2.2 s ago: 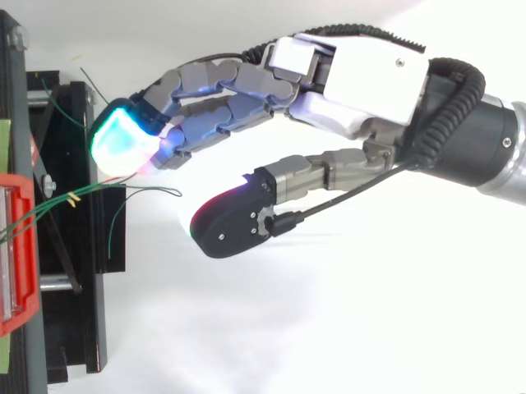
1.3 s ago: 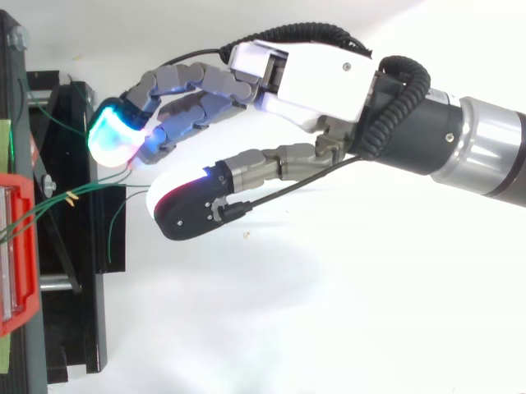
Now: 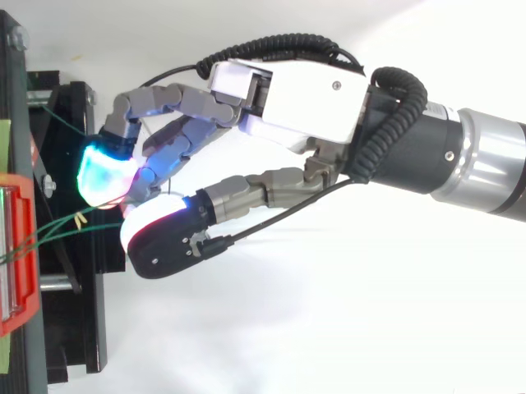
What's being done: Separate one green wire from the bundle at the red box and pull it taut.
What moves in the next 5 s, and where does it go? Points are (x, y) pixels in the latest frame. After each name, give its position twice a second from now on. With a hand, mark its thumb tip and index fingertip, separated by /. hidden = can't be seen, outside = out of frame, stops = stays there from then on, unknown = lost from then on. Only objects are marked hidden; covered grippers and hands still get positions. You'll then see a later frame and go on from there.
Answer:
long green wire: (119, 199) (124, 205) (129, 211) (129, 214) (126, 214) (119, 222) (133, 241) (152, 268) (162, 285) stops
thin green wire: (136, 203) (139, 213) (142, 223) (142, 226) (141, 224) (138, 232) (149, 249) (167, 267) (168, 291) (173, 288) (175, 286)
thin green wire: (134, 224) (138, 237) (142, 251) (142, 257) (141, 259) (143, 271) (155, 317) (170, 348) (169, 348) (175, 351) (174, 350)
five-fingered robot hand: (127, 248)/(101, 203) (122, 257)/(103, 216) (118, 266)/(105, 230) (112, 267)/(100, 235) (104, 263)/(90, 234) (95, 267)/(81, 254) (99, 290)/(87, 281) (115, 317)/(103, 304) (120, 349)/(106, 322) (125, 342)/(119, 323) (126, 341)/(122, 321)

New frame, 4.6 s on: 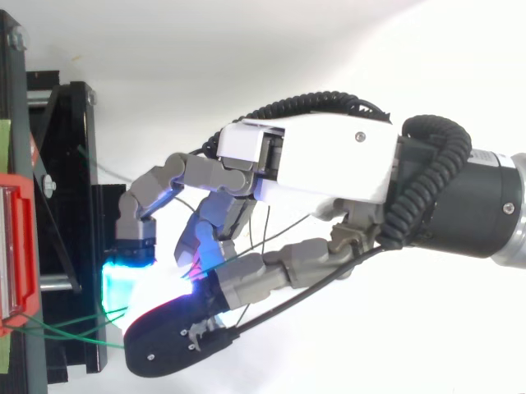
thin green wire: (174, 286) (175, 286) (170, 286) (165, 286) (165, 290) (166, 294) (167, 305) (166, 305) (165, 303) (170, 304) (166, 303)
thin green wire: (177, 352) (173, 349) (171, 350) (168, 350) (169, 349) (170, 348) (168, 345) (171, 348) (170, 349) (173, 353) (178, 360)
five-fingered robot hand: (126, 339)/(122, 322) (127, 341)/(122, 321) (123, 331)/(123, 320) (114, 313)/(122, 318) (115, 322)/(119, 321) (119, 336)/(117, 324) (129, 356)/(116, 326) (128, 363)/(114, 328) (127, 360)/(113, 328) (130, 366)/(111, 329) (125, 360)/(109, 329)

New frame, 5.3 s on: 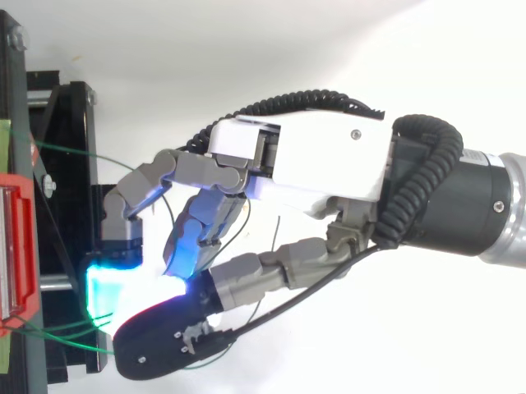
long green wire: (159, 280) (160, 283) (161, 287) (155, 289) stops
thin green wire: (153, 300) (162, 312) (165, 316) (169, 314) (170, 317) (172, 327) (173, 338) (184, 341) (184, 342) (172, 332) (160, 322)
thin green wire: (179, 367) (180, 367) (178, 364) (178, 376) (169, 379) (172, 385) (175, 392) (179, 386) (178, 386) (173, 387) (169, 387)
five-fingered robot hand: (116, 341)/(108, 329) (123, 359)/(108, 330) (118, 356)/(110, 332) (113, 344)/(111, 333) (123, 350)/(118, 336) (121, 355)/(118, 338) (120, 360)/(118, 339) (118, 357)/(118, 339) (114, 348)/(119, 341) (117, 347)/(118, 338) (119, 345)/(118, 335)

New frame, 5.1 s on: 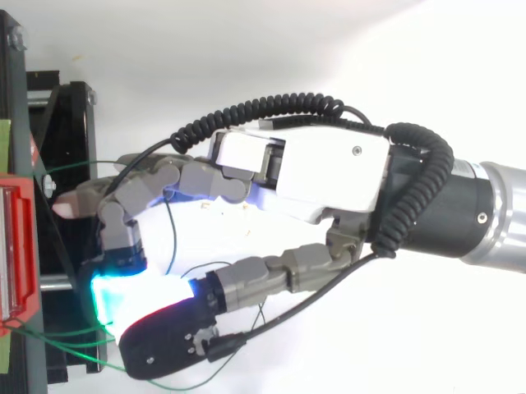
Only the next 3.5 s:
long green wire: (157, 292) (201, 299) (242, 279) (229, 268) (220, 261) (217, 264) (217, 269) (217, 271)
thin green wire: (158, 320) (180, 314) (161, 286) (155, 275) (153, 276) (153, 282) (149, 288) (150, 290)
thin green wire: (168, 387) (167, 353) (130, 305) (128, 298) (132, 297) (124, 306) (126, 311) (127, 312)
five-fingered robot hand: (120, 345)/(118, 334) (179, 334)/(182, 325) (236, 300)/(241, 291) (226, 291)/(232, 271) (217, 286)/(222, 259) (211, 292)/(214, 263) (210, 298)/(212, 267) (210, 299)/(212, 268)

